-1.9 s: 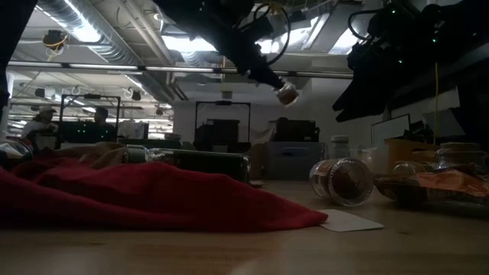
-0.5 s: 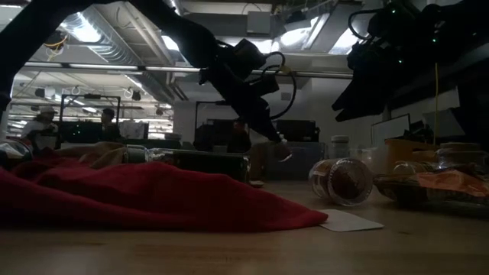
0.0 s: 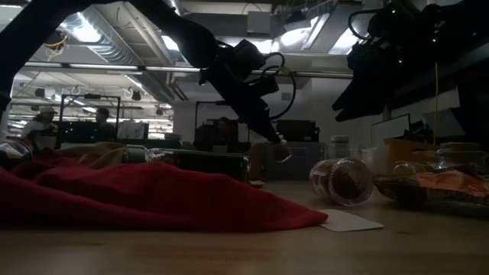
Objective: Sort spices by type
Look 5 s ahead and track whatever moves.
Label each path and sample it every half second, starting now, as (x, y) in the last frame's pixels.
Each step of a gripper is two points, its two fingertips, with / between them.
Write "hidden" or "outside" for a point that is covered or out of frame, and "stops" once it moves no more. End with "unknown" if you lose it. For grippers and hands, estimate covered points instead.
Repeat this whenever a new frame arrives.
small glass jar of brown spice: (280, 150) (293, 137) (293, 136) (290, 145) (288, 149) (289, 154) (291, 164) stops
robot's left gripper: (276, 139)/(278, 140) (286, 126)/(290, 126) (285, 127)/(290, 126) (284, 137)/(289, 137) (282, 140)/(287, 140) (283, 140)/(289, 140) (283, 139)/(290, 138) (275, 101)/(281, 98) (266, 104)/(269, 100) (250, 96)/(250, 91) (240, 102)/(239, 97)
robot's right gripper: (333, 108)/(337, 119) (318, 89)/(326, 99) (307, 113)/(320, 118) (302, 132)/(317, 134) (299, 144)/(314, 145) (297, 144)/(311, 145) (297, 143)/(311, 145) (303, 119)/(315, 124) (328, 79)/(341, 98) (387, 73)/(423, 92) (437, 127)/(484, 133)

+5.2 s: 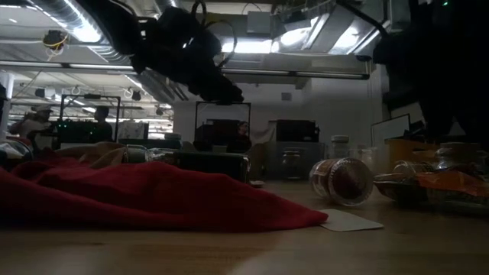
small glass jar of yellow spice: (461, 172) (461, 172) (461, 172) (461, 172) (461, 172) (407, 138) (325, 107) (310, 128) (300, 155) (296, 163) (296, 163)
small glass jar of reddish spice: (413, 179) (413, 179) (413, 179) (413, 179) (413, 179) (390, 179) hidden (309, 173) (283, 173) (270, 173) (274, 173)
robot's left gripper: (243, 99)/(241, 93) (247, 93)/(243, 88) (247, 93)/(243, 88) (247, 93)/(243, 89) (246, 91)/(243, 87) (234, 83)/(234, 79) (229, 89)/(230, 85) stops
robot's right gripper: (441, 143)/(480, 145) (447, 159)/(479, 160) (452, 160)/(484, 160) (460, 173)/outside (465, 176)/outside (384, 115)/(403, 118) (316, 100)/(327, 103) (306, 122)/(315, 124) (293, 147)/(302, 148) (293, 159)/(302, 160) (292, 159)/(301, 160)

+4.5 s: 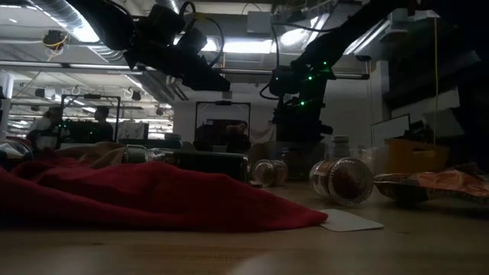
small glass jar of reddish spice: (270, 173) (274, 173) (277, 173) (292, 174) (310, 174) (310, 174) (306, 175) (299, 175) (292, 175) (309, 173) (355, 168)
robot's left gripper: (229, 89)/(230, 85) (229, 89)/(229, 85) (229, 89)/(229, 86) (229, 89)/(229, 85) (229, 89)/(229, 86) (229, 89)/(230, 85) (229, 90)/(230, 85) (229, 90)/(230, 85) (229, 90)/(230, 85) (232, 88)/(233, 81) (237, 83)/(236, 76)
robot's right gripper: (293, 159)/(302, 160) (292, 159)/(301, 160) (290, 159)/(303, 160) (292, 139)/(303, 142) (317, 110)/(312, 117) (344, 143)/(321, 142) (329, 165)/(304, 160) (314, 165)/(294, 165) (300, 189)/(282, 187) (301, 191)/(290, 191) (333, 158)/(326, 158)

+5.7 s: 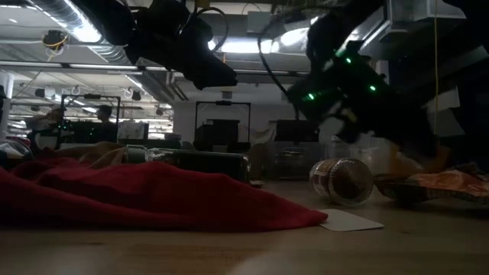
small glass jar of reddish spice: (419, 160) (433, 168) (442, 173) (442, 173) (442, 173) (442, 173) (442, 173) (442, 173) (447, 173) (441, 169) (379, 144)
robot's right gripper: (439, 157)/(427, 157) (484, 176)/(466, 174) (478, 182)/(459, 179) (456, 175)/(441, 173) (422, 158)/(412, 157) (438, 154)/(433, 154) (440, 155)/(435, 154) (440, 155)/(436, 154) (465, 181)/(458, 177) (474, 183)/(467, 181) (371, 142)/(370, 146)

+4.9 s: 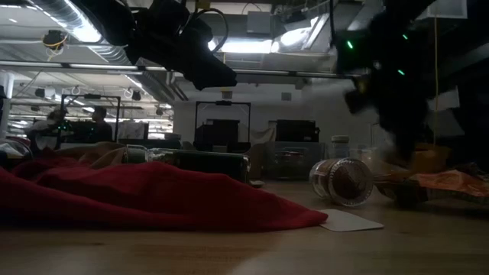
small glass jar of reddish spice: (400, 155) (299, 98) (300, 129) (310, 142) (312, 147) (309, 154) (305, 163) stops
robot's left gripper: (236, 83)/(236, 76) (237, 81)/(237, 74) (237, 80)/(237, 73) (237, 80)/(237, 73) (237, 80)/(237, 73) (237, 80)/(237, 73) (237, 80)/(237, 73) (243, 70)/(239, 59) (224, 79)/(214, 64) (229, 114)/(219, 104) (224, 147)/(216, 140)
robot's right gripper: (401, 159)/(399, 161) (302, 102)/(303, 104) (302, 133)/(302, 132) (313, 148)/(311, 148) (314, 155)/(312, 155) (311, 155)/(310, 154) (308, 153)/(306, 152) (297, 132)/(296, 132) (288, 124)/(288, 125) (296, 122)/(293, 123) (308, 108)/(304, 111)

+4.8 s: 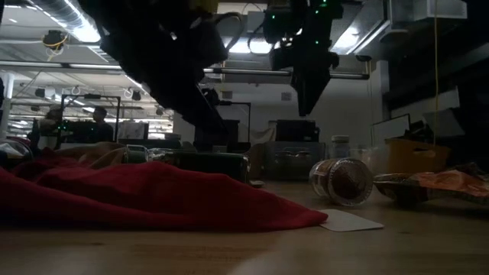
robot's left gripper: (227, 137)/(218, 129) (221, 157)/(212, 151) (197, 171)/(185, 167) (209, 165)/(198, 160) (207, 146)/(198, 137) (180, 161)/(170, 153) (176, 170)/(167, 163) (182, 173)/(174, 168) (183, 176)/(174, 169) (195, 156)/(193, 148) (213, 95)/(212, 81)
robot's right gripper: (307, 112)/(304, 115) (315, 103)/(309, 107) (324, 99)/(316, 104) (320, 99)/(315, 104) (320, 99)/(315, 104) (320, 99)/(315, 104) (320, 99)/(315, 104) (320, 99)/(314, 104) (319, 99)/(314, 104) (287, 91)/(285, 98) (250, 76)/(249, 85)

